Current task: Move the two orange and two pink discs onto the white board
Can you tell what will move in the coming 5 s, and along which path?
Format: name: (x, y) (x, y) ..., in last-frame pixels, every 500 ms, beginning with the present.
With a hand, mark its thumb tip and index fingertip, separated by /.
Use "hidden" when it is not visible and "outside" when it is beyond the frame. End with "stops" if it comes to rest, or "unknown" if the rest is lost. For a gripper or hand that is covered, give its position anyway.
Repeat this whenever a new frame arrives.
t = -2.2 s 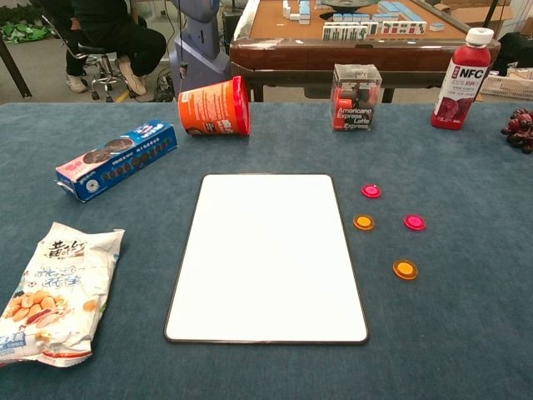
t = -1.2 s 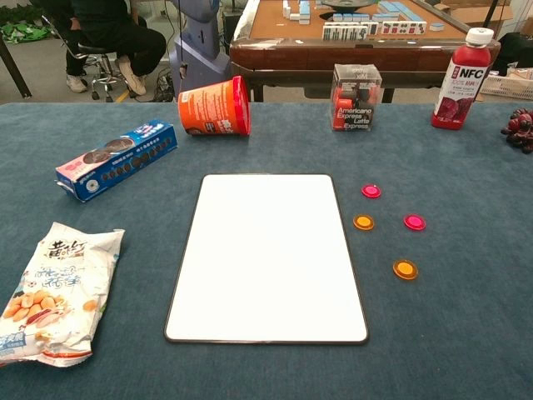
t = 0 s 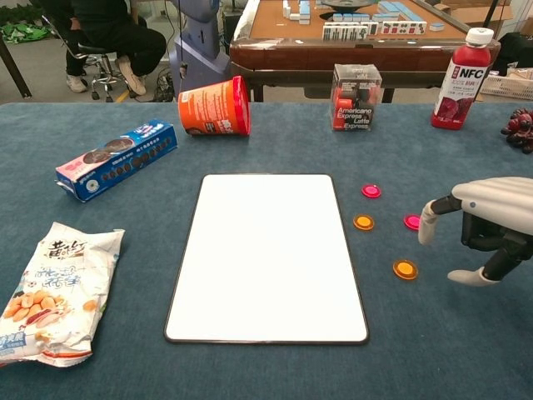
orange disc: (405, 269) (405, 269) (405, 269) (405, 269) (405, 269) (405, 270) (388, 250) (344, 253) (330, 267) (323, 282) (323, 282)
right robot hand: (451, 276)/(425, 241) (426, 276)/(403, 245) (418, 281)/(396, 252) (413, 282)/(394, 254) (414, 282)/(397, 257) (414, 283)/(399, 259) (396, 263)/(381, 239) (353, 266)/(337, 241) (351, 265)/(329, 230) (360, 260)/(331, 213) (371, 242)/(348, 202)

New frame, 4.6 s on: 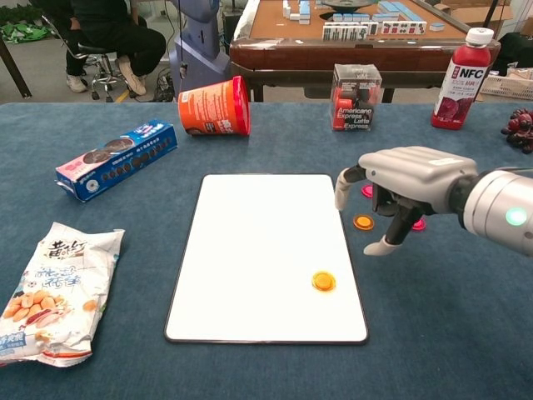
orange disc: (363, 223) (363, 223) (363, 223) (363, 223) (363, 223) (364, 223) (361, 216) (334, 212) (291, 234) (284, 267) (286, 282)
right robot hand: (366, 251)/(340, 207) (372, 240)/(349, 201) (375, 231)/(358, 198) (374, 230)/(362, 206) (373, 232)/(361, 209) (370, 233)/(360, 211) (367, 226)/(359, 206) (341, 223)/(330, 201) (301, 247)/(287, 221) (292, 271)/(274, 243) (307, 270)/(283, 234)

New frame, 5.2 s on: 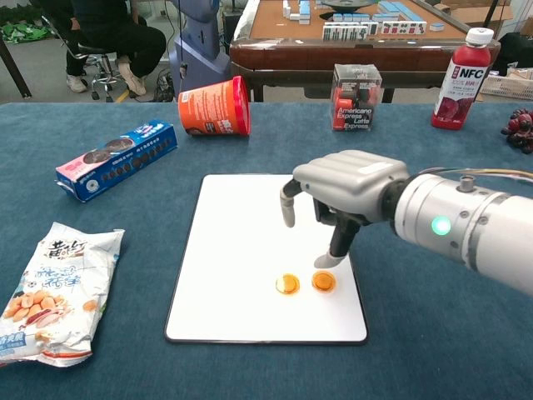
pink disc: hidden (414, 222) (414, 222) (414, 222) (414, 222) (416, 223) (416, 225) (404, 213) (349, 192) (303, 202) (286, 209)
right robot hand: (317, 264)/(290, 224) (393, 238)/(371, 203) (428, 232)/(409, 199) (424, 233)/(408, 204) (419, 234)/(404, 209) (419, 234)/(408, 213) (420, 235)/(410, 215) (406, 224)/(398, 203) (351, 203)/(343, 182) (312, 205)/(299, 178) (324, 199)/(308, 168)

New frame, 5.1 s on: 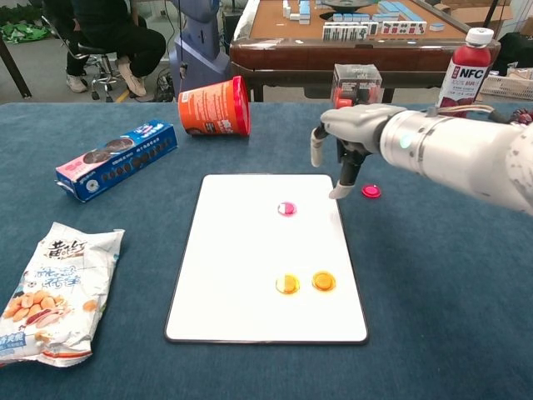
pink disc: (371, 191) (371, 191) (371, 191) (371, 191) (371, 192) (367, 184) (335, 167) (288, 172) (269, 188) (259, 199) (251, 212)
right robot hand: (332, 196)/(316, 164) (381, 191)/(369, 167) (381, 200)/(371, 178) (376, 199)/(368, 181) (375, 200)/(369, 184) (369, 193)/(365, 176) (338, 176)/(332, 158) (292, 182)/(284, 163) (273, 197)/(266, 179) (262, 204)/(254, 184) (254, 209)/(244, 187)

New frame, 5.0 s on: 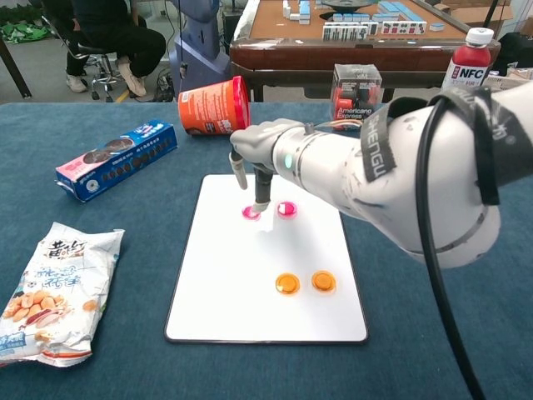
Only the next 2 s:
right robot hand: (254, 209)/(244, 187) (264, 200)/(246, 165) (374, 153)/(355, 117) (508, 131)/(487, 89) outside

